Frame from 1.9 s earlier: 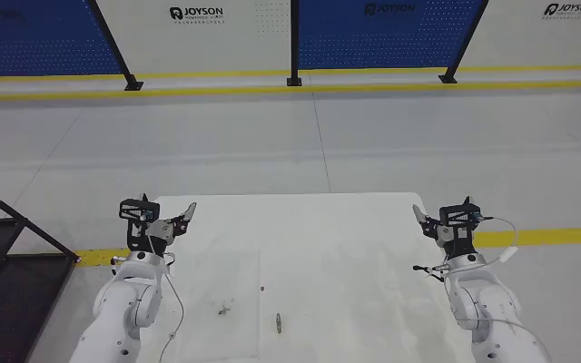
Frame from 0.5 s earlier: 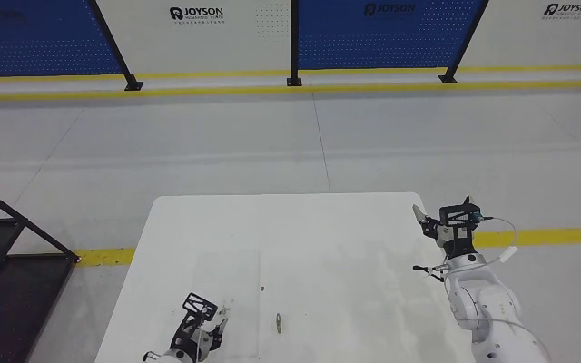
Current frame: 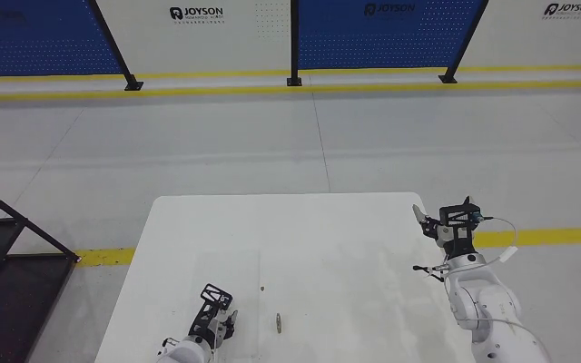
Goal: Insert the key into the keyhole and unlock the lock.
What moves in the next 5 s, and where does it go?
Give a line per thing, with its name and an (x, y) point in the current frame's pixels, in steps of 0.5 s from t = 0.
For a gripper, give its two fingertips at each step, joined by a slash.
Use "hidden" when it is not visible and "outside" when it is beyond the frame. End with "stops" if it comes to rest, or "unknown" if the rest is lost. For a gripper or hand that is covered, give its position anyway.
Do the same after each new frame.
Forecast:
small silver key: (223, 311) (223, 311) (219, 305) (215, 299) (206, 287) (202, 285) (202, 285) (202, 285) (202, 285) (204, 281) (207, 276)
brass padlock: (279, 323) (279, 323) (279, 323) (279, 323) (279, 323) (279, 323) (279, 323) (279, 323) (279, 323) (279, 315) (279, 305)
robot's left gripper: (218, 302)/(241, 314) (221, 304)/(236, 312) (227, 304)/(228, 305) (220, 296)/(220, 296) (206, 279)/(207, 279) stops
robot's right gripper: (409, 207)/(467, 199) (409, 207)/(467, 199) (409, 207)/(467, 199) (409, 207)/(467, 199) (386, 212)/(445, 192) (280, 359)/(314, 290) outside/(295, 304) outside/(292, 318) (262, 354)/(289, 314) (269, 334)/(285, 315) (275, 313)/(276, 312)

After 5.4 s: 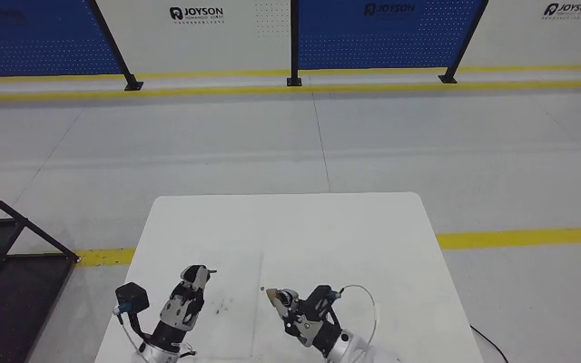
small silver key: (210, 271) (220, 269) (231, 268) (243, 272) (251, 274) (255, 273) (254, 274) (256, 277) (259, 280) stops
brass padlock: (279, 298) (277, 295) (276, 289) (276, 277) (277, 273) (277, 272) (281, 271) (281, 275) (278, 279) stops
robot's left gripper: (205, 264)/(206, 264) (215, 265)/(215, 265) (221, 260)/(221, 260) (238, 268)/(238, 268) (243, 265)/(243, 266) (246, 268)/(246, 268) (245, 268)/(245, 268) (248, 272)/(248, 272) (249, 273)/(249, 273) (249, 274)/(249, 274) (251, 271)/(253, 280)
robot's right gripper: (274, 297)/(274, 296) (268, 297)/(269, 296) (271, 288)/(271, 287) (270, 273)/(270, 272) (271, 270)/(271, 270) (270, 271)/(270, 270) (273, 270)/(273, 270) (275, 275)/(275, 275) (273, 276)/(273, 275) (269, 279)/(269, 279) (270, 280)/(271, 279)

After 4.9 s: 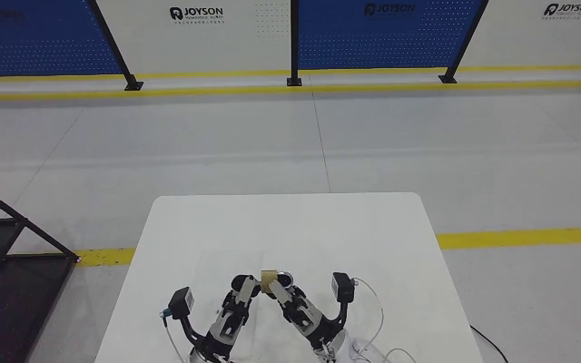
robot's left gripper: (252, 273)/(253, 277) (250, 273)/(251, 279) (252, 274)/(253, 278) (256, 279)/(256, 279) (260, 284)/(260, 284) (262, 284)/(263, 284) (265, 283)/(265, 284) (268, 285)/(268, 286) (269, 284)/(270, 285) (266, 283)/(266, 283) (237, 273)/(262, 311)
robot's right gripper: (269, 280)/(269, 280) (276, 276)/(276, 276) (274, 279)/(274, 278) (271, 281)/(271, 280) (274, 279)/(274, 278) (275, 278)/(275, 278) (277, 278)/(277, 278) (277, 280)/(278, 279) (277, 280)/(277, 280) (278, 279)/(278, 279) (282, 278)/(282, 277)

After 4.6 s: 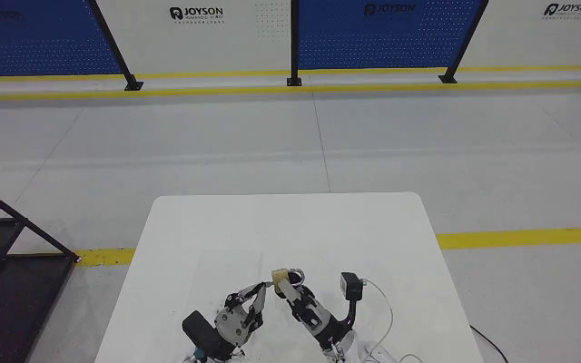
small silver key: (272, 283) (273, 286) (271, 287) (274, 289) (269, 292) stops
brass padlock: (286, 279) (287, 280) (285, 281) (287, 282) (281, 285) stops
robot's left gripper: (263, 280)/(266, 283) (235, 276)/(253, 315) (238, 280)/(252, 317) (250, 285)/(257, 320) (263, 293)/(266, 306) (267, 296)/(268, 299) (271, 297)/(271, 298) (267, 295)/(271, 301) (265, 292)/(270, 302) (268, 296)/(268, 297) (269, 294)/(270, 294)
robot's right gripper: (278, 279)/(278, 278) (279, 282)/(279, 281) (278, 283)/(278, 283) (280, 284)/(280, 283) (273, 288)/(273, 288) stops

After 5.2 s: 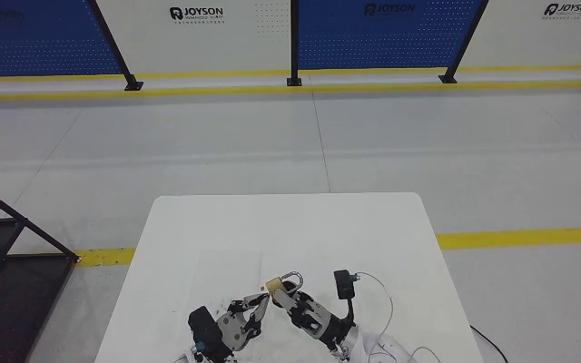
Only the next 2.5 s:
small silver key: (271, 292) (269, 291) (257, 294) (222, 321) (220, 319) (225, 319)
brass padlock: (282, 284) (281, 284) (269, 287) (228, 311) (227, 308) (232, 308)
robot's left gripper: (269, 292)/(269, 293) (267, 292)/(268, 293) (222, 288)/(246, 338) (170, 292)/(190, 337) (170, 291)/(190, 336) (160, 284)/(188, 316)
robot's right gripper: (272, 291)/(272, 291) (272, 291)/(272, 291) (259, 291)/(259, 290) (219, 318)/(220, 317) (207, 319)/(224, 312) (205, 325)/(242, 304)

